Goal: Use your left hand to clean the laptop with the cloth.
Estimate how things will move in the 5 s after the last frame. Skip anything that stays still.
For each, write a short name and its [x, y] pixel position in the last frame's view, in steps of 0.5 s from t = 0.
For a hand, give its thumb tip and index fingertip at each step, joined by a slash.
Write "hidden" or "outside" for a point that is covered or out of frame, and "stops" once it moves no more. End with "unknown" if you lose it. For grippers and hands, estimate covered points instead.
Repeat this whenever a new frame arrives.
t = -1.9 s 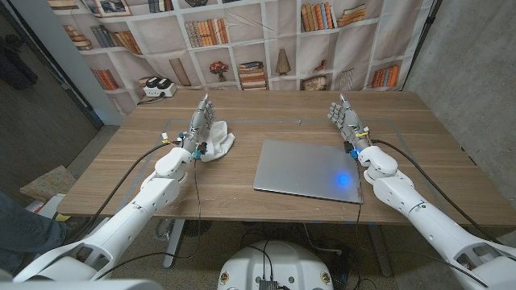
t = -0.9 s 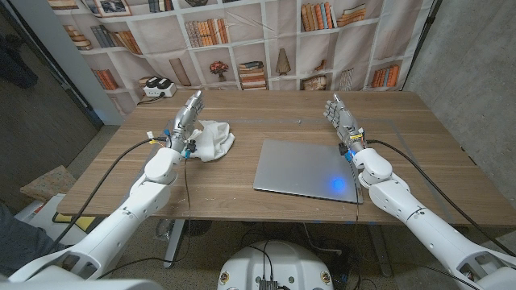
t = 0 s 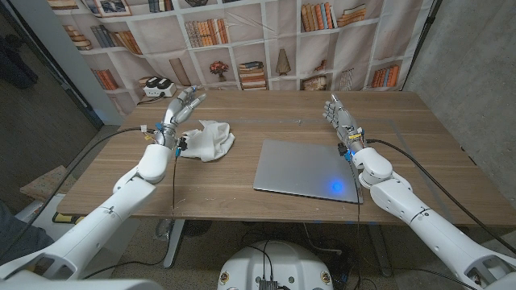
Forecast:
left hand: [205, 95]/[197, 87] [207, 103]/[196, 91] [209, 110]/[197, 95] [212, 117]/[201, 98] [213, 124]/[203, 103] [210, 130]/[203, 107] [210, 135]/[205, 113] [213, 140]/[210, 117] [216, 145]/[214, 122] [218, 150]/[218, 128] [218, 149]/[220, 133]
right hand: [332, 94]/[326, 102] [331, 94]/[326, 102] [329, 94]/[323, 102] [328, 93]/[322, 101] [327, 92]/[322, 101] [328, 93]/[322, 102] [326, 94]/[319, 102] [324, 95]/[318, 103] stops

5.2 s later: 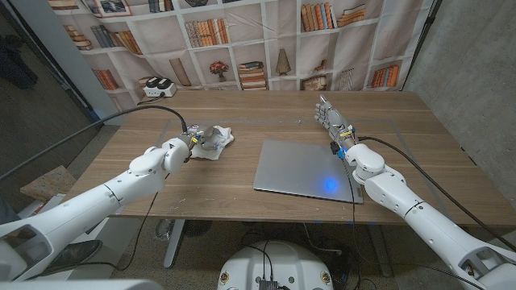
white cloth: [210, 143] [209, 144] [210, 143] [208, 135] [203, 125] [213, 117] [227, 113] [245, 115] [264, 124] [278, 138] [286, 151]
left hand: [217, 147]/[220, 135] [215, 146]/[218, 136] [217, 143]/[220, 134] [214, 135]/[219, 126] [210, 125]/[216, 117] [219, 116]/[226, 109] [234, 113]/[242, 106] [251, 116]/[261, 109] [268, 124]/[278, 120] [282, 138]/[291, 135] [288, 152]/[298, 149]
right hand: [321, 96]/[316, 105] [320, 95]/[316, 104] [322, 94]/[317, 103] [323, 95]/[319, 104] [324, 95]/[320, 103] [327, 96]/[322, 104] [330, 97]/[325, 105] [332, 97]/[327, 105] [334, 97]/[329, 105] stops

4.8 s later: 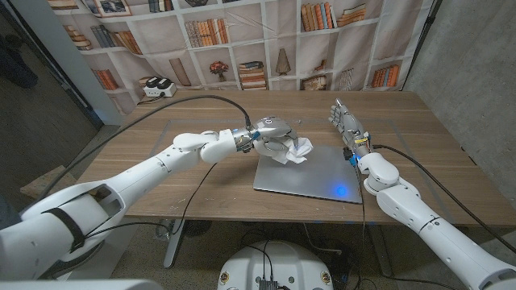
white cloth: [285, 148] [287, 155] [282, 156] [277, 158] [272, 160] [280, 158] [295, 158] [296, 158] [278, 159] [271, 158] [284, 159]
left hand: [287, 149]/[297, 146] [289, 155]/[300, 153] [284, 158]/[295, 155] [278, 160]/[289, 156] [273, 163]/[284, 158] [281, 161]/[291, 157] [295, 159]/[306, 156] [296, 159]/[306, 156] [279, 161]/[288, 157] [273, 161]/[283, 157] [285, 162]/[295, 158]

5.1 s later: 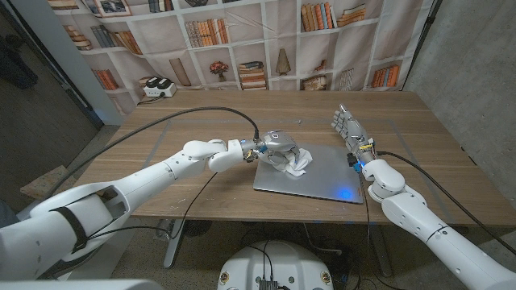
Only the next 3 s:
white cloth: [288, 160] [299, 159] [285, 160] [277, 160] [273, 158] [280, 158] [291, 159]
left hand: [288, 162]/[298, 158] [298, 160]/[309, 157] [285, 162]/[295, 158] [277, 162]/[287, 158] [273, 161]/[284, 157] [280, 160]/[290, 156] [291, 161]/[301, 157]

